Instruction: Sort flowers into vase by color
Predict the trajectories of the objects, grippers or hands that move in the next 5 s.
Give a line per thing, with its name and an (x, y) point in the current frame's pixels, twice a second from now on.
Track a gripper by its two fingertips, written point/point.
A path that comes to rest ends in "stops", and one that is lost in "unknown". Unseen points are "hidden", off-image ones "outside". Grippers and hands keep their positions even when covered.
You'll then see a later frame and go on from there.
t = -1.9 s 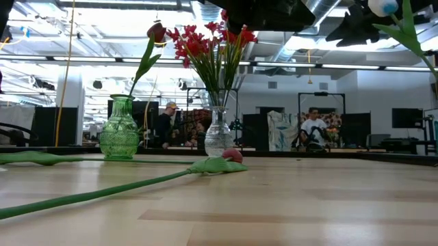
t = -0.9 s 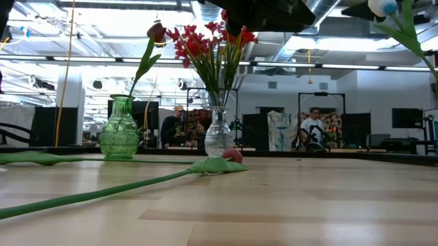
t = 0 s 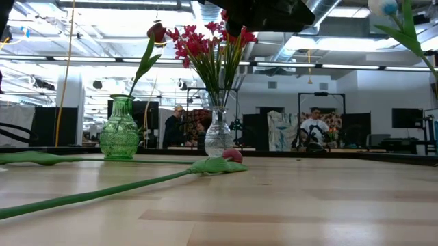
robot's left gripper: (303, 28)/(313, 21) (303, 27)/(313, 21) (306, 19)/(317, 11) (304, 13)/(315, 6) (305, 11)/(316, 4) (305, 11)/(316, 4) (305, 11)/(316, 4) (305, 12)/(316, 4) (302, 4)/outside (204, 36)/(209, 28) (141, 84)/(152, 78)

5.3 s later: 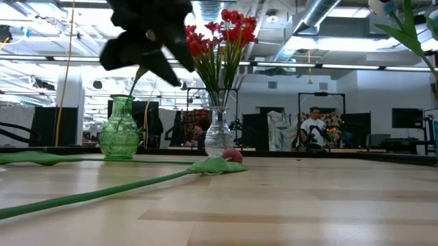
red tulip with green stem: (171, 176) (171, 176) (171, 176) (171, 176) (170, 178) (171, 179) (184, 141) (172, 158) (168, 165) stops
robot's left gripper: (179, 85)/(191, 73) (182, 97)/(195, 86) (204, 132)/(217, 123) (206, 137)/(219, 128) (190, 189)/(205, 183) (192, 186)/(194, 185) (206, 139)/(206, 139) (202, 77)/(202, 77) (191, 98)/(195, 94) (179, 141)/(189, 136) (169, 178)/(178, 180)

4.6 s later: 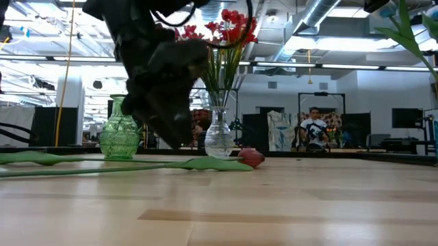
red tulip with green stem: (168, 165) (168, 165) (171, 145) (159, 68) (149, 22) (140, 21) (131, 20) (152, 33) (197, 16) (148, 19) (130, 25)
robot's left gripper: (177, 150)/(187, 147) (169, 179)/(177, 180) (182, 150)/(182, 150) (197, 33)/(197, 33) outside (139, 1)/(139, 1) (141, 10)/(141, 10) (169, 16)/(169, 16) outside outside (130, 0)/(130, 0)

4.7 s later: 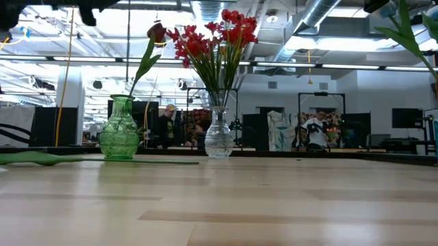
red tulip with green stem: (129, 20) (130, 27) (132, 34) (133, 41) (132, 63) (131, 67) stops
robot's left gripper: outside (133, 4)/(133, 4) (143, 20)/(143, 20) (139, 29)/(142, 27) (131, 29)/(140, 23) (131, 9)/(137, 1) (132, 2)/outside (136, 8)/outside (143, 17)/(145, 7) (154, 26)/(154, 14) (218, 26)/(226, 20)

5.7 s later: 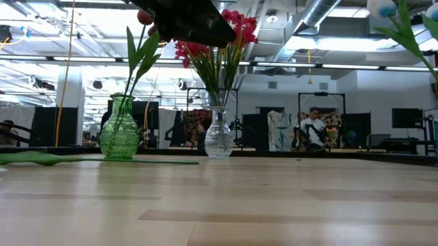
robot's left gripper: (226, 44)/(234, 38) (226, 44)/(234, 38) (225, 46)/(232, 41) (225, 46)/(233, 41) (226, 46)/(233, 41) (222, 53)/(228, 48) stops
robot's right gripper: outside outside outside outside outside/(431, 22) outside/(420, 20) outside outside outside outside outside

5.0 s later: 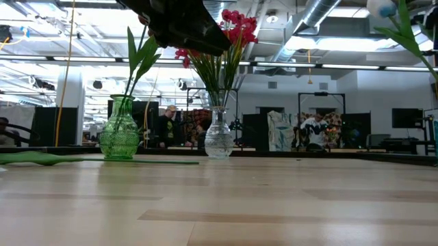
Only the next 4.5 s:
blue and white tulip: (414, 50) (413, 50) (413, 50) (412, 49) (411, 48) (411, 49) (411, 50) (410, 53) (408, 56) (401, 59)
blue and white tulip: (433, 36) hidden hidden hidden (431, 58) (432, 62) (433, 65) hidden (435, 74) (431, 68)
robot's right gripper: outside outside/(433, 63) outside/(424, 69) outside/(430, 70) outside/(433, 71) outside/(416, 73) outside/(416, 74) outside/(431, 101) outside/(429, 102) (428, 104)/(410, 98)

